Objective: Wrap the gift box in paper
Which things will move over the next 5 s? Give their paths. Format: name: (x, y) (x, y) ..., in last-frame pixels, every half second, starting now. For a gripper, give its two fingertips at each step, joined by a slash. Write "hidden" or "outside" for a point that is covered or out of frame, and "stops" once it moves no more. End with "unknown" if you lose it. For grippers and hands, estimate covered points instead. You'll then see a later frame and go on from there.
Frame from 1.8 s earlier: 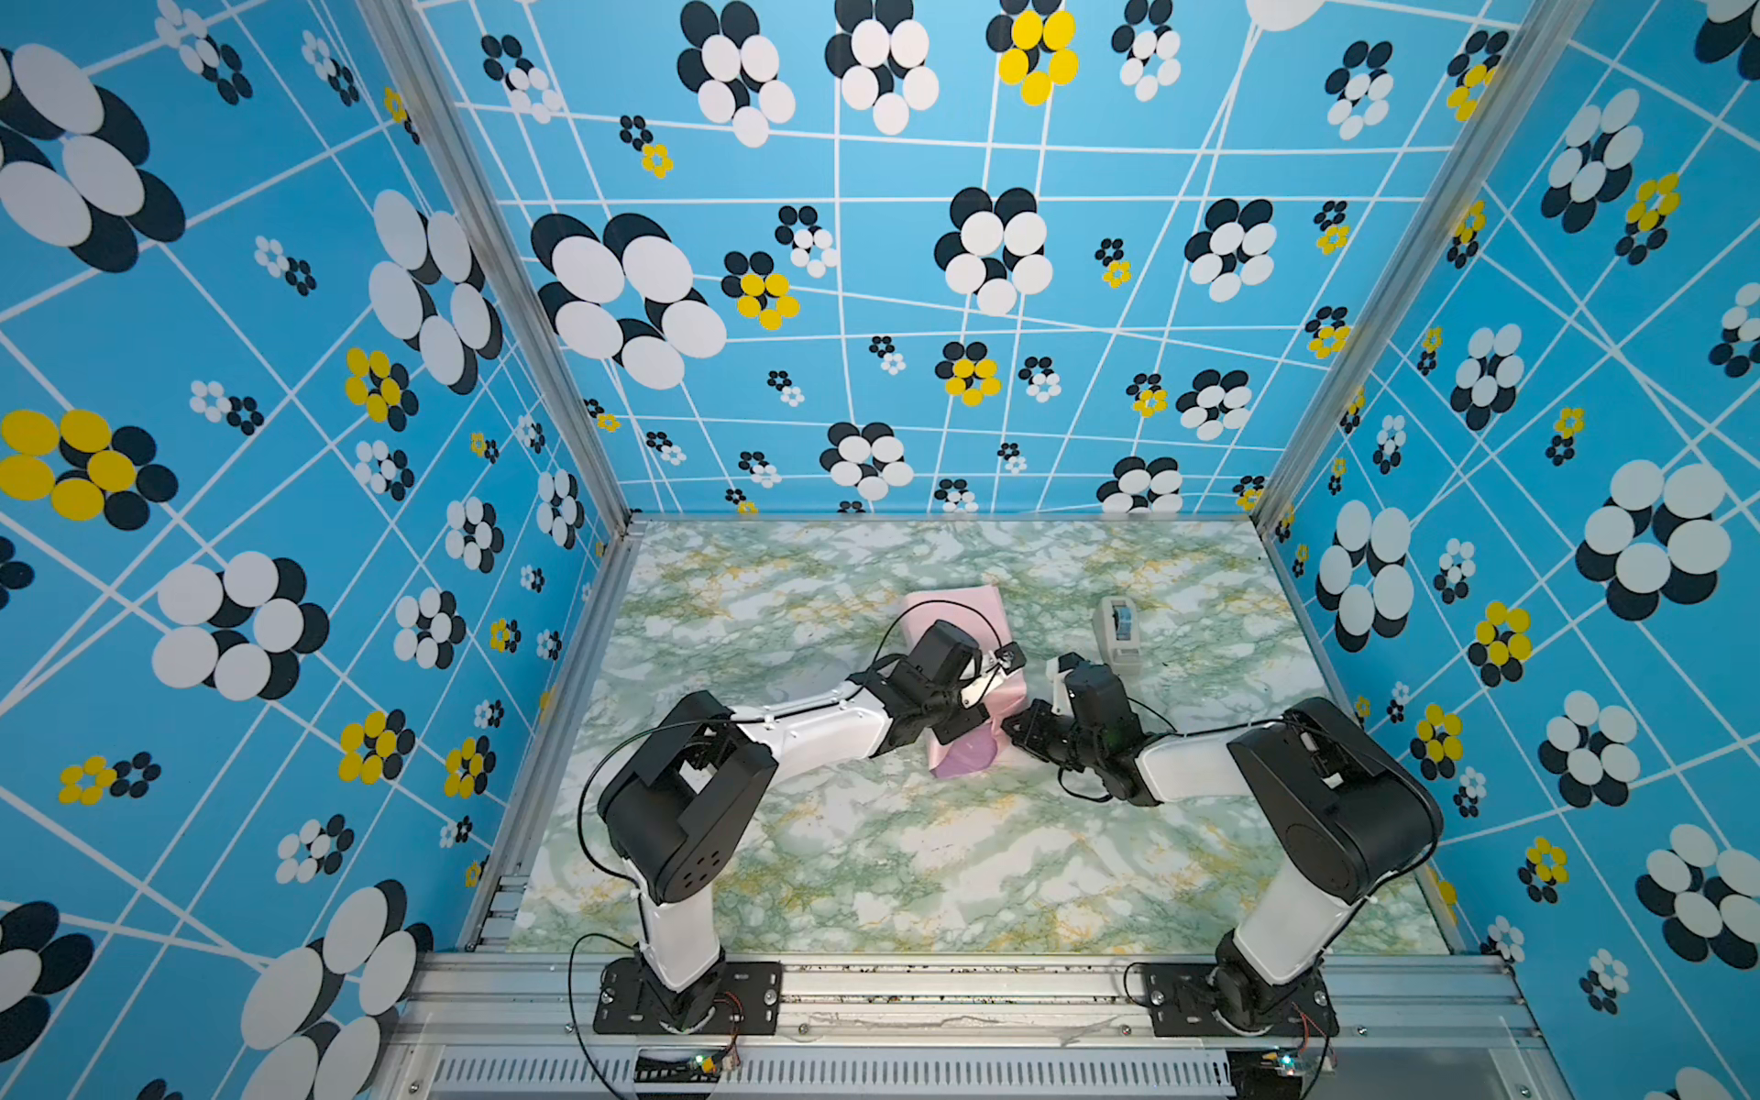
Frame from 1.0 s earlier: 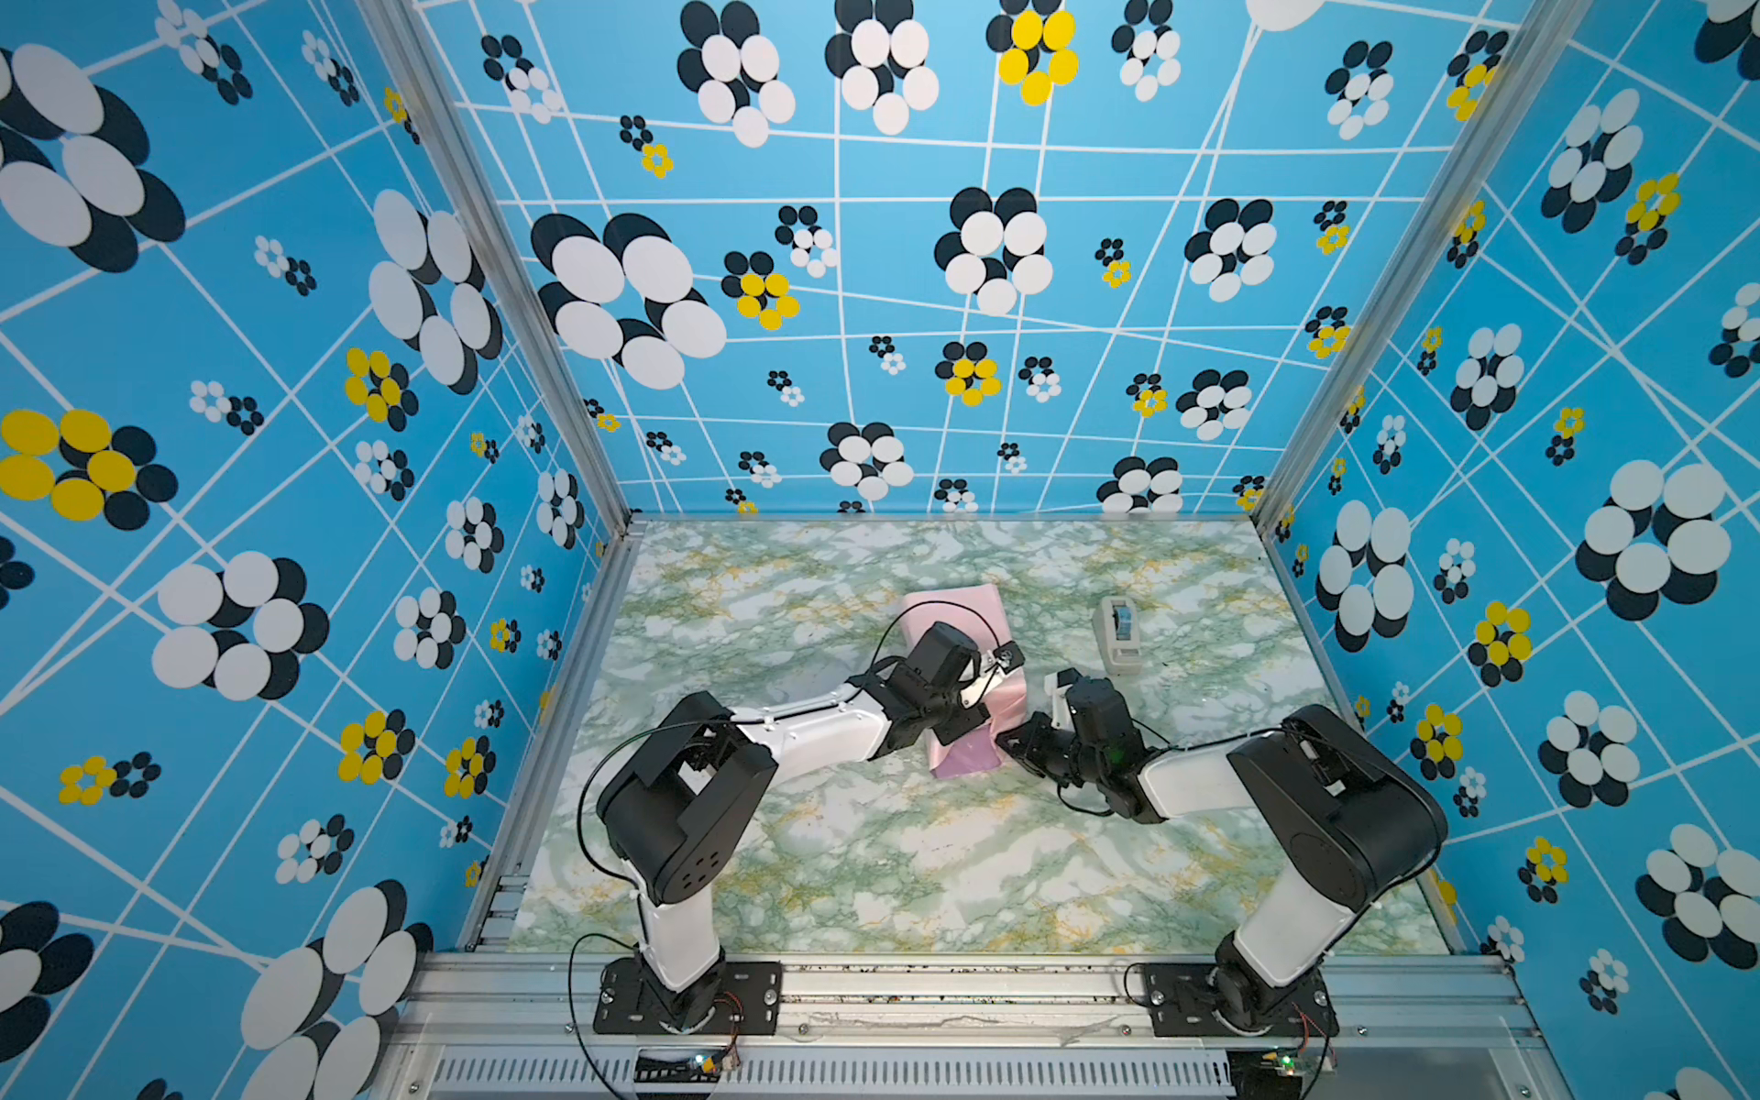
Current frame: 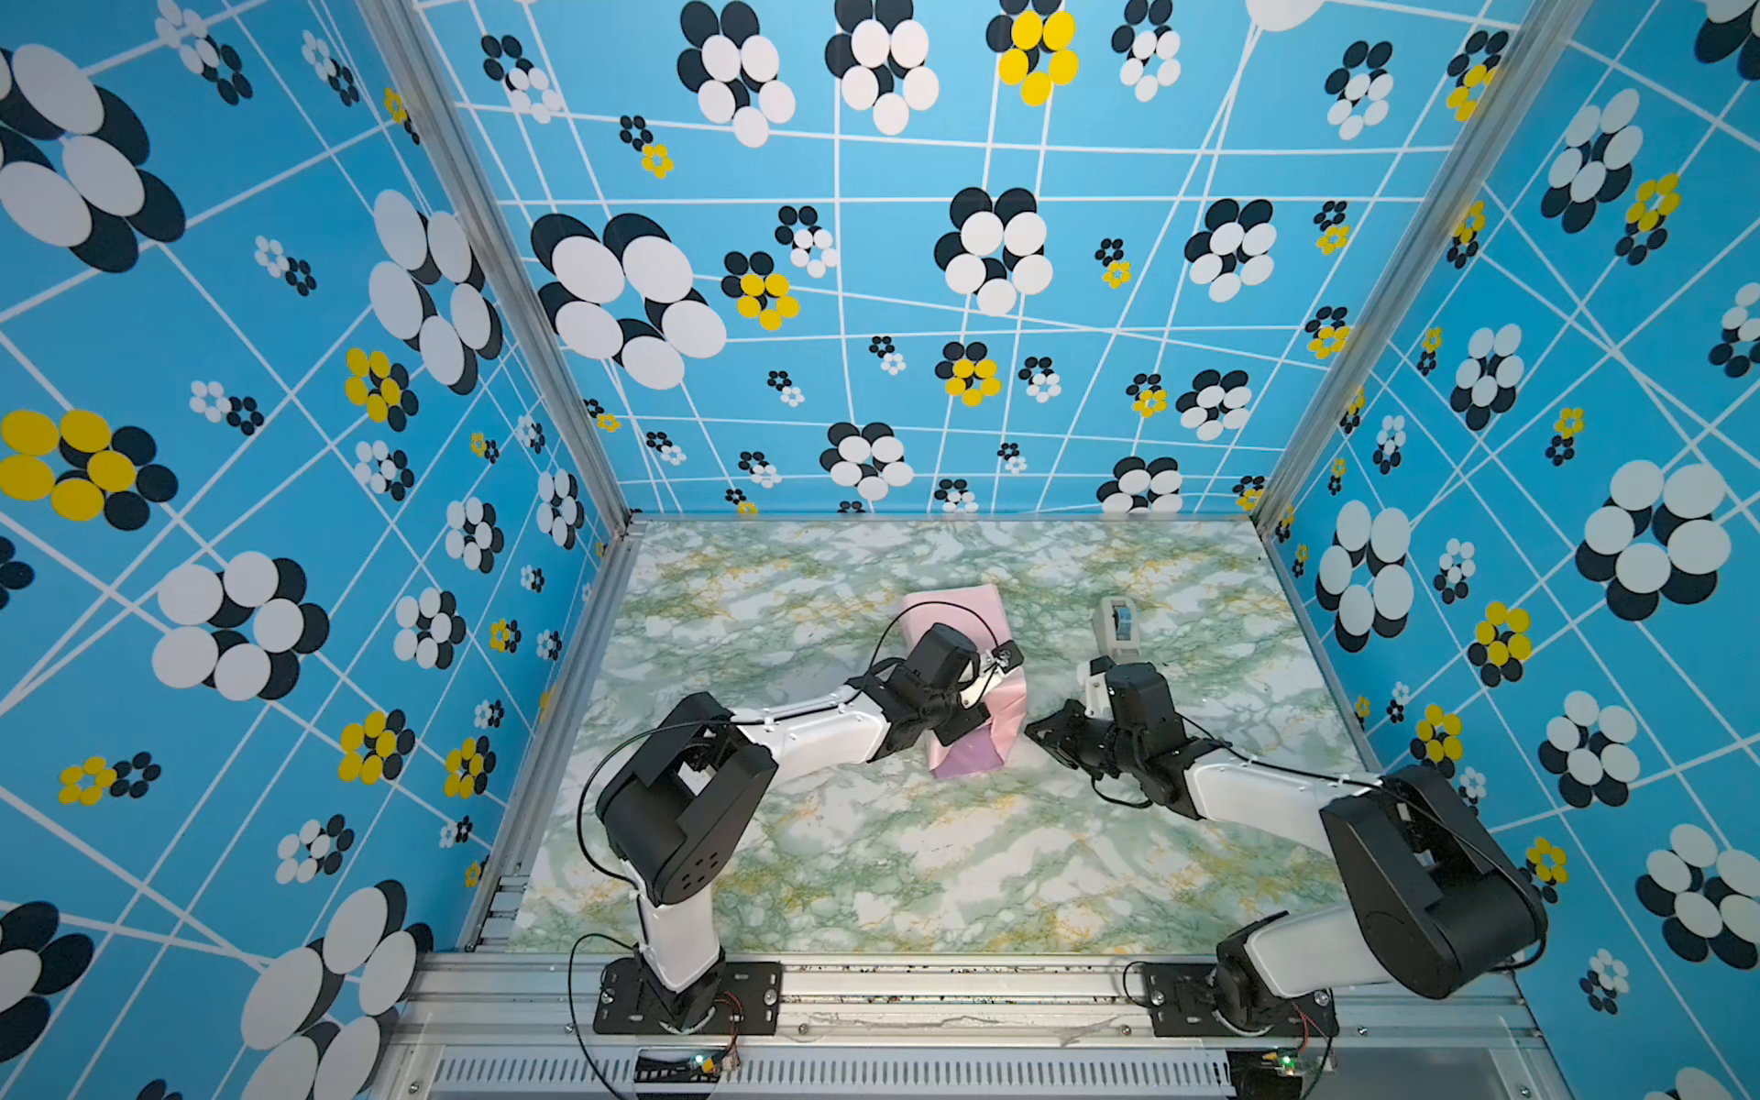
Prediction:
robot's right gripper: (1026, 729)/(1027, 730) (1014, 718)/(1015, 719) (1013, 732)/(1013, 732) (1025, 655)/(1049, 671) (1008, 681)/(1027, 691) (1008, 680)/(1025, 689) (1007, 681)/(1027, 690) (1041, 689)/(1053, 696) (1022, 721)/(1022, 722) (1004, 725)/(1005, 726) (1000, 743)/(1001, 744)

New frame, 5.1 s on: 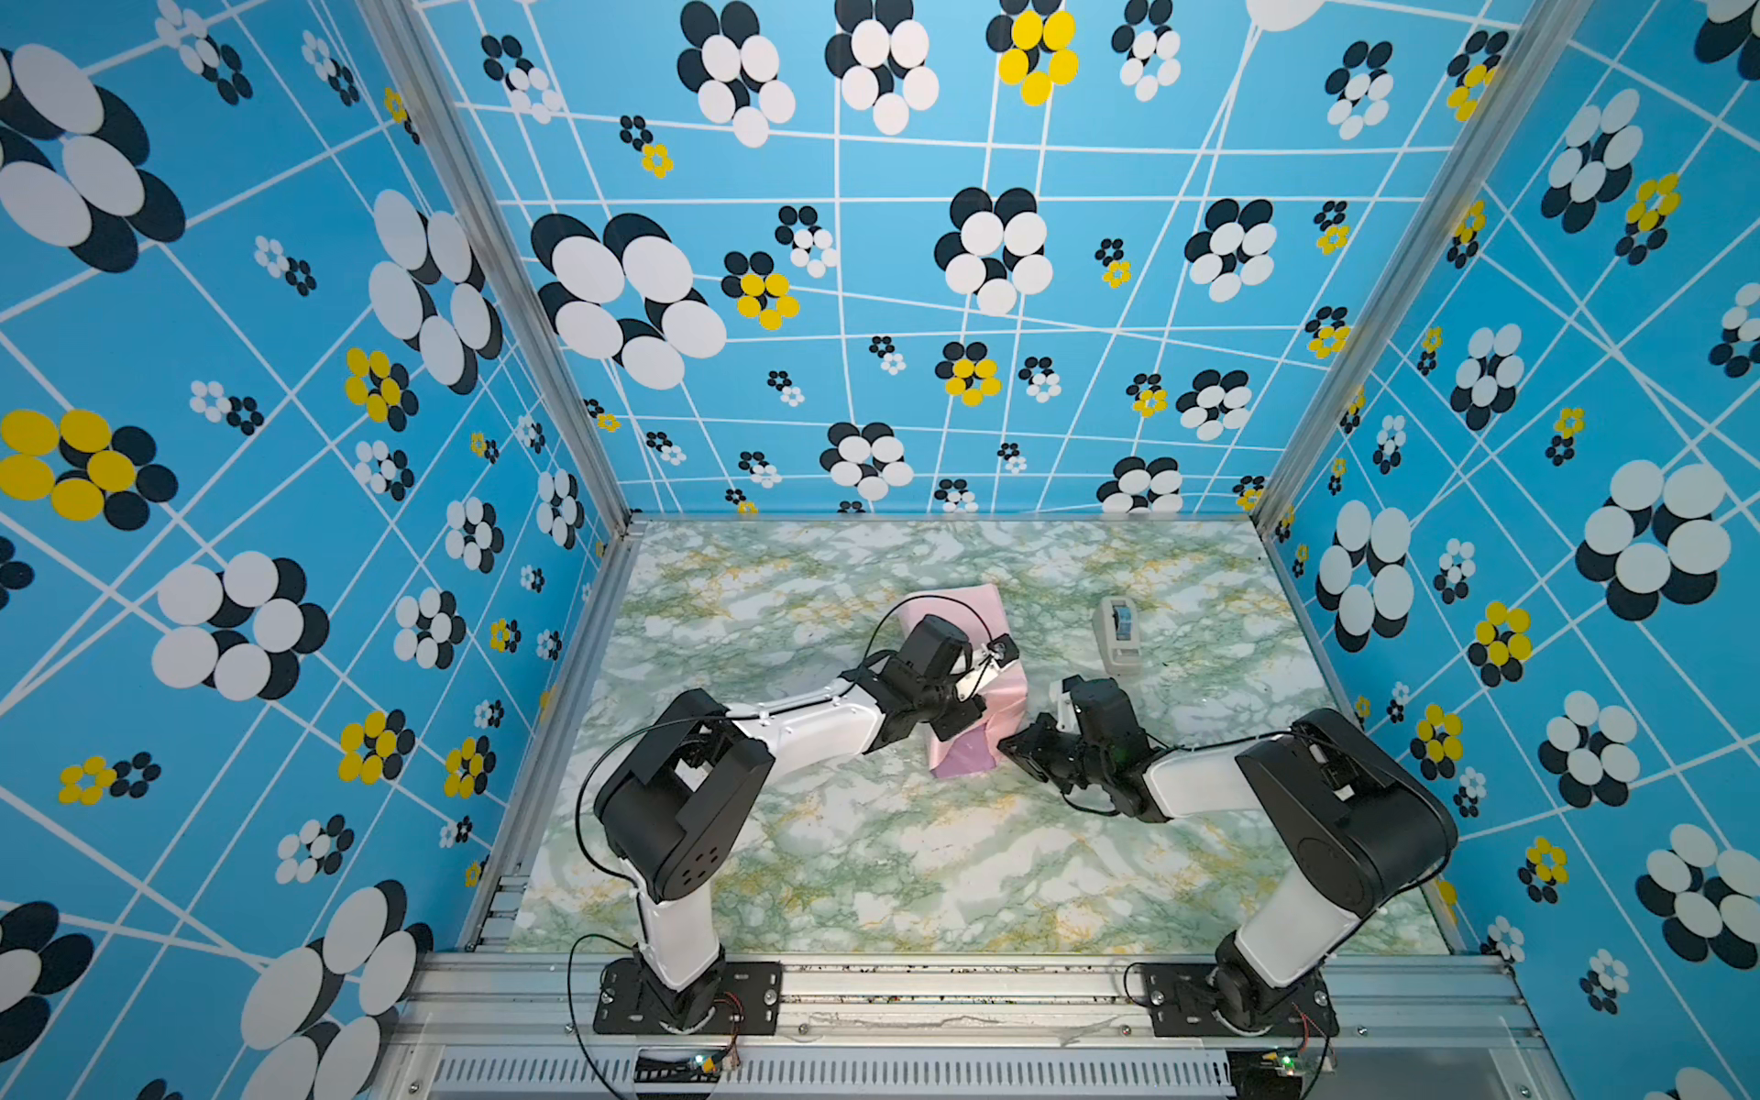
robot's left gripper: (968, 678)/(983, 703) (968, 678)/(983, 703) (968, 679)/(983, 703) (969, 678)/(983, 702) (969, 678)/(983, 702) (970, 678)/(984, 702) (970, 678)/(984, 703) (967, 676)/(989, 713) (913, 625)/(959, 648) (897, 689)/(936, 687) (901, 679)/(940, 682)
robot's right gripper: (999, 747)/(1000, 747) (997, 773)/(997, 773) (1006, 730)/(1007, 730) (1003, 717)/(1004, 717) (1000, 716)/(1000, 716) (1008, 712)/(1008, 713) (1006, 743)/(1006, 743) (1024, 729)/(1042, 743) (1005, 629)/(1035, 641) (993, 689)/(1012, 698) (995, 682)/(1028, 696)

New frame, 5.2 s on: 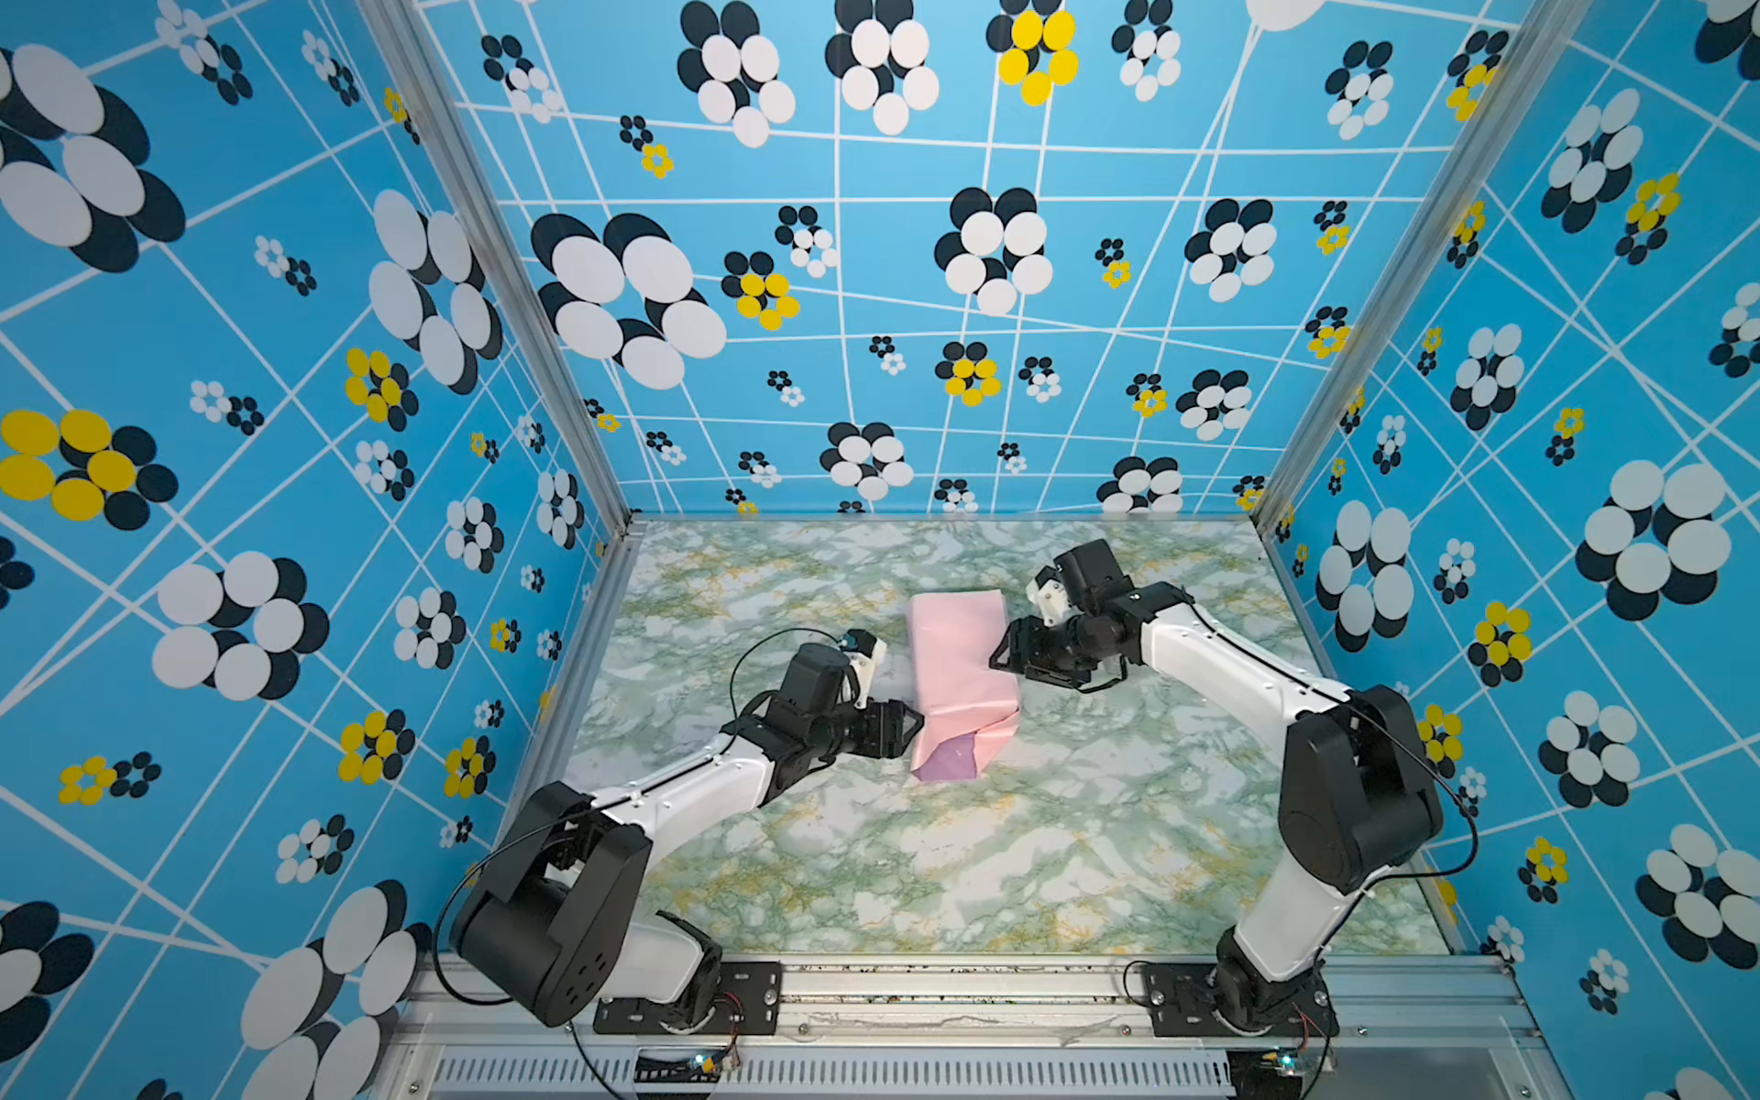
robot's left gripper: (886, 716)/(923, 721) (897, 750)/(929, 758) (908, 742)/(927, 747) (922, 744)/(925, 745) (883, 740)/(889, 740) (921, 767)/(924, 767) (950, 757)/(954, 757) (950, 735)/(956, 736) (945, 733)/(953, 734) stops

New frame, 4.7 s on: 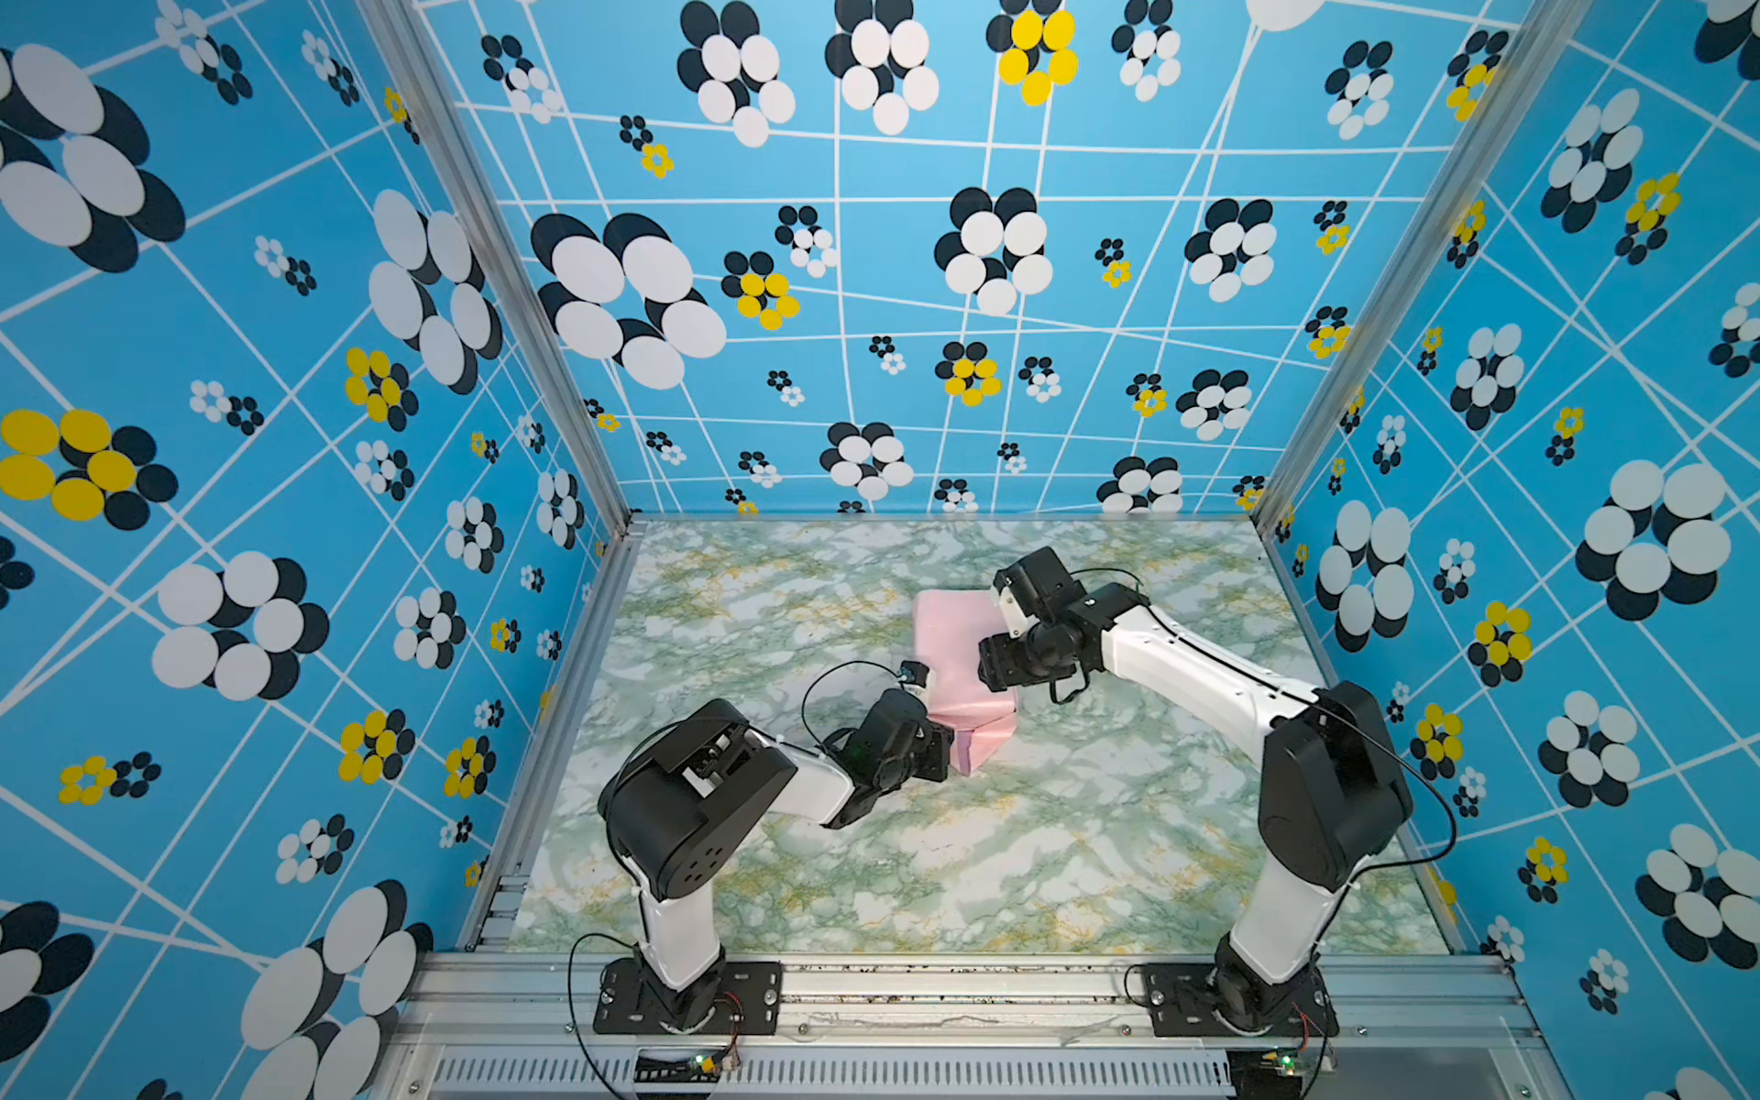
robot's left gripper: (942, 733)/(953, 735) (929, 732)/(942, 734) (916, 726)/(930, 726) (935, 717)/(948, 718) (944, 725)/(957, 726) (960, 749)/(973, 754) (962, 777)/(975, 786) (952, 734)/(956, 735) stops

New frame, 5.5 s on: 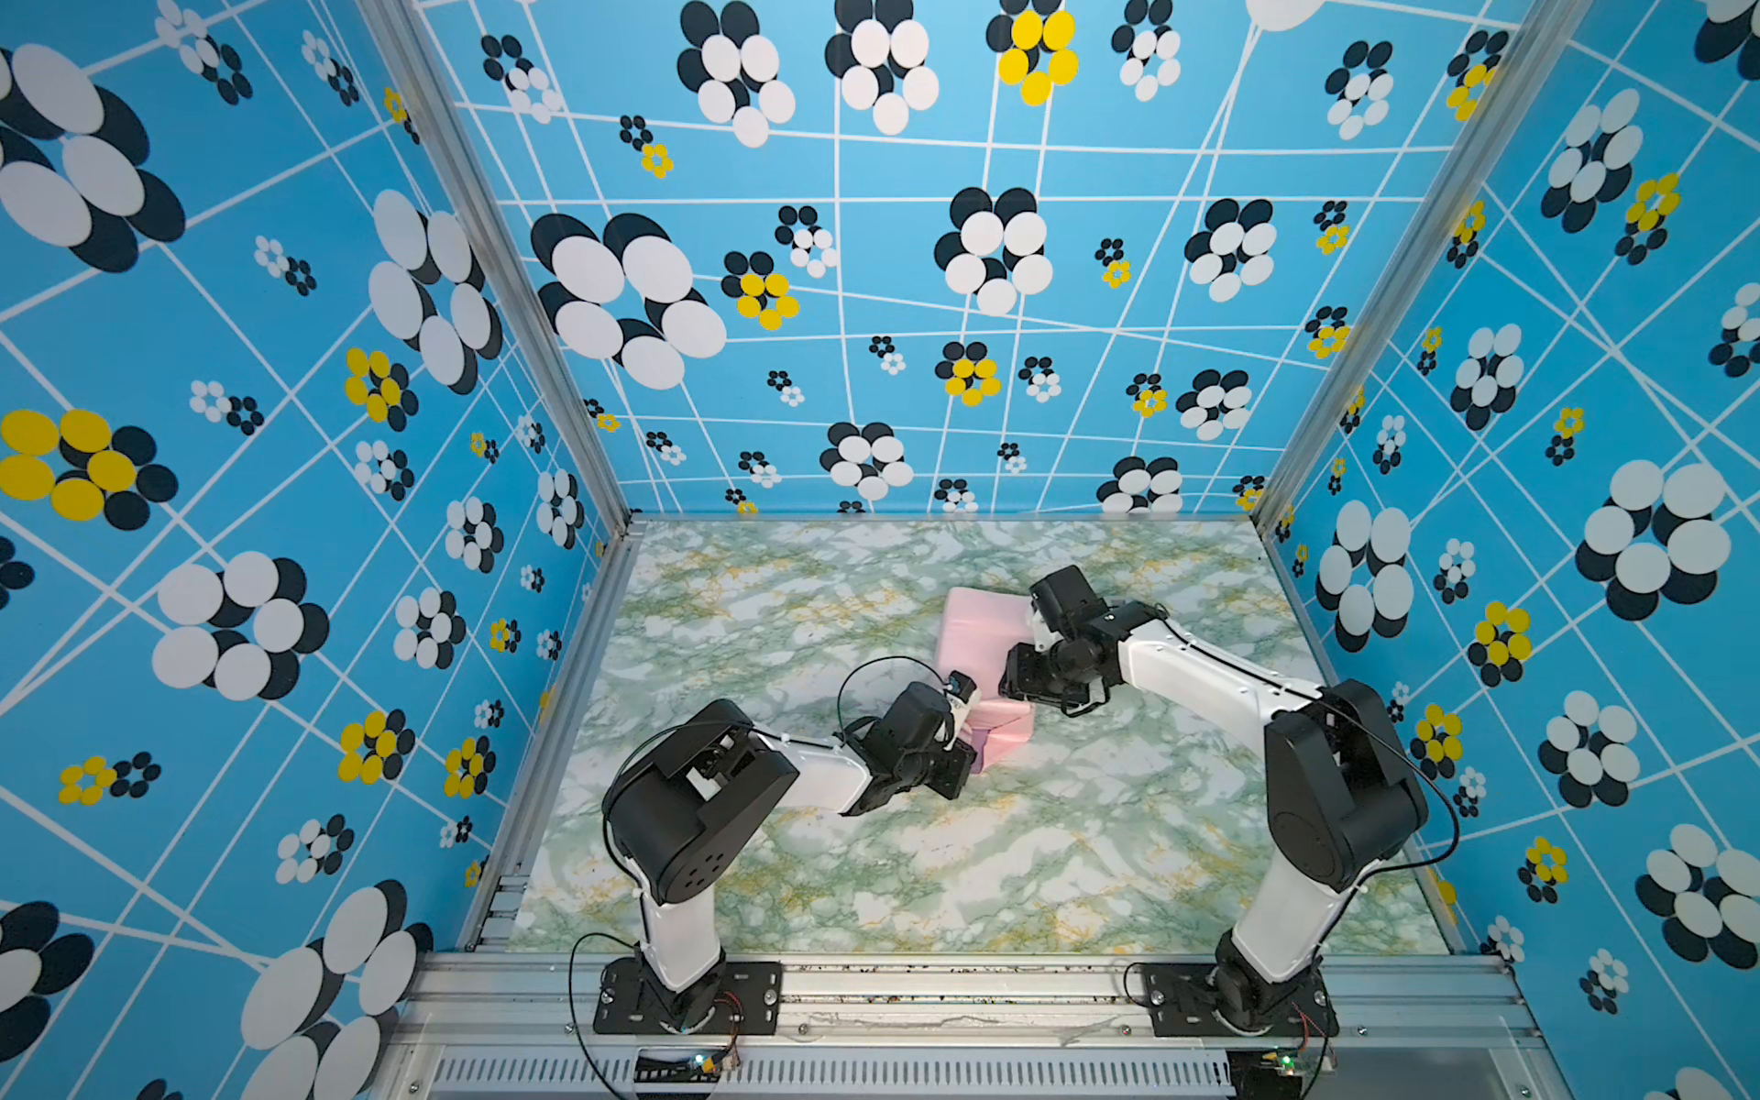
robot's left gripper: (968, 754)/(975, 758) (938, 743)/(949, 747) (942, 727)/(952, 730) (960, 727)/(971, 730) (965, 728)/(976, 731) (939, 724)/(950, 726) (962, 725)/(973, 729) (938, 721)/(949, 723) (940, 726)/(951, 729) (950, 745)/(961, 750) (961, 764)/(969, 769)

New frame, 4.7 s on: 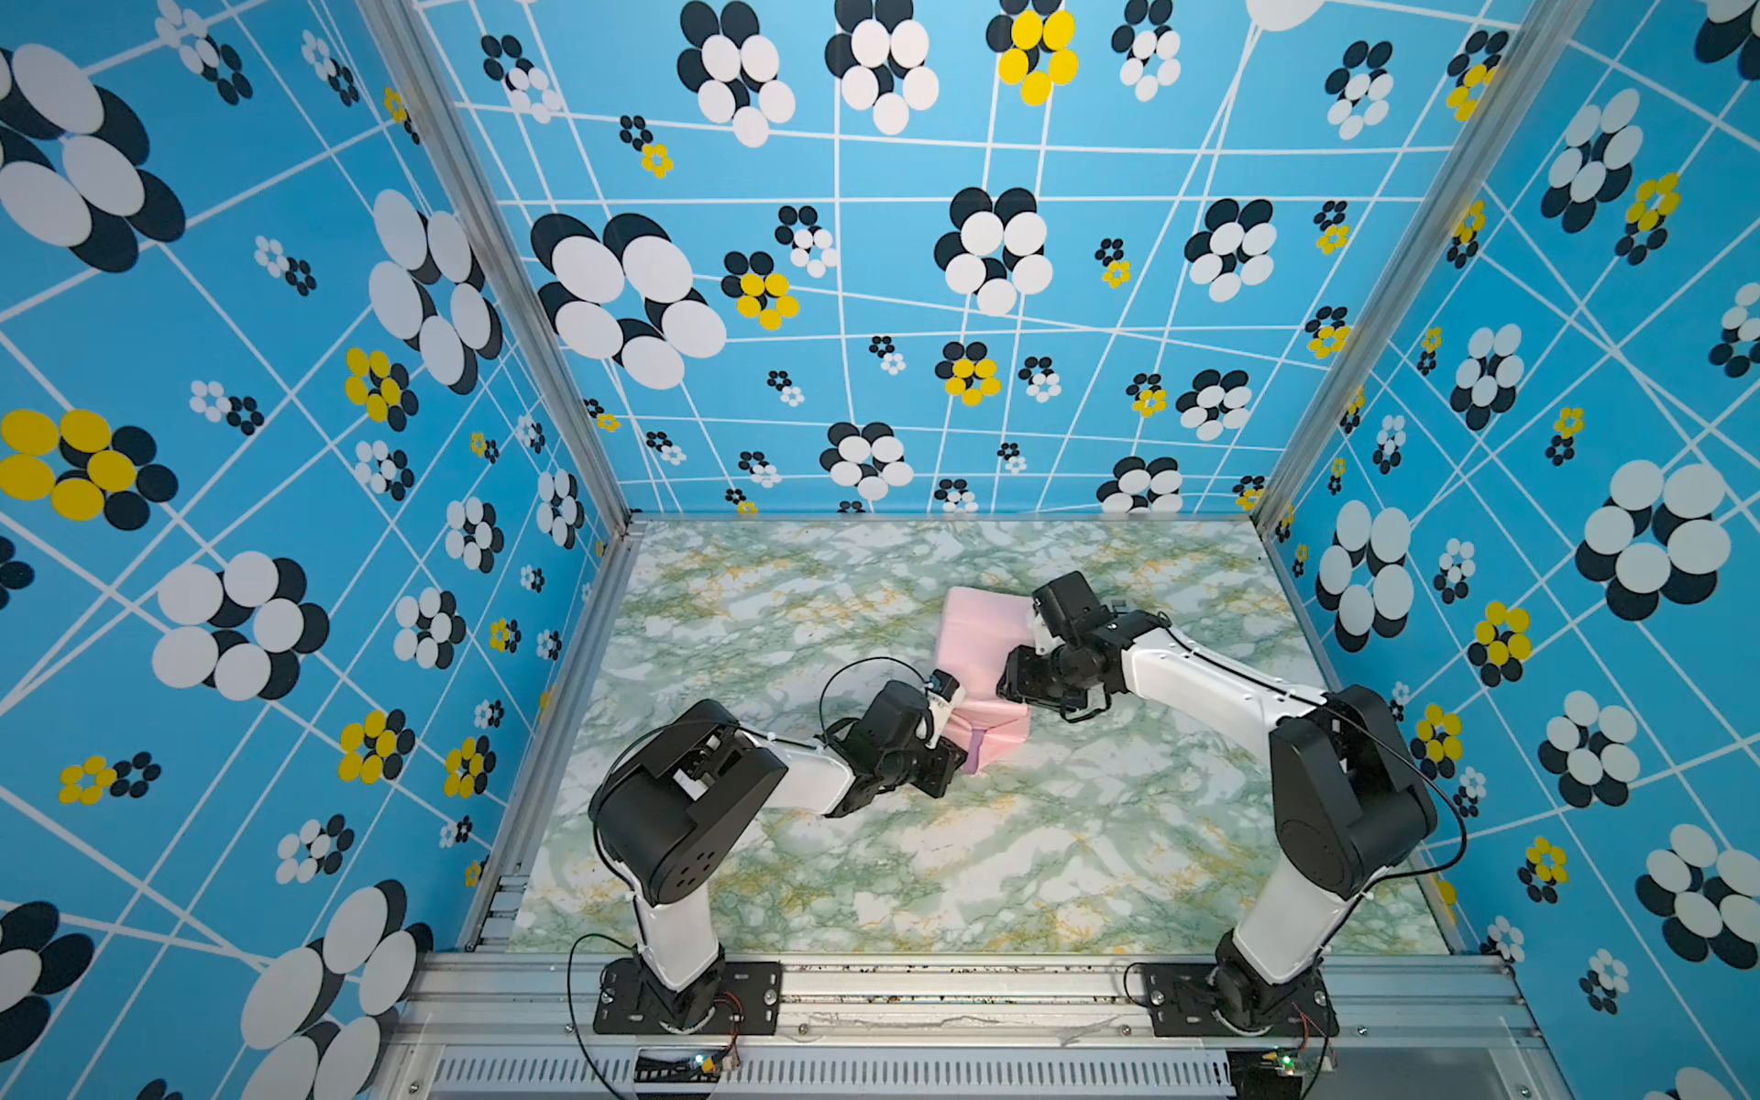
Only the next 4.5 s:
gift box in pink wrapping paper: (985, 676) (985, 676) (985, 680) (983, 682) (970, 686) (949, 693) (944, 692) stops
robot's left gripper: (957, 755)/(966, 760) (964, 776)/(972, 782) (937, 671)/(967, 680) (915, 686)/(943, 680) (932, 712)/(958, 704) (895, 740)/(930, 725) (903, 746)/(942, 724) (921, 745)/(955, 720) (896, 712)/(923, 701) (943, 650)/(953, 650)
robot's right gripper: (998, 692)/(1028, 698) (998, 692)/(1027, 698) (1001, 691)/(1038, 700) (1002, 687)/(1036, 699) (989, 692)/(1017, 702) (971, 689)/(1000, 697) (972, 691)/(1000, 698) (966, 688)/(994, 694) (970, 656)/(999, 662) (1028, 716)/(1050, 733)

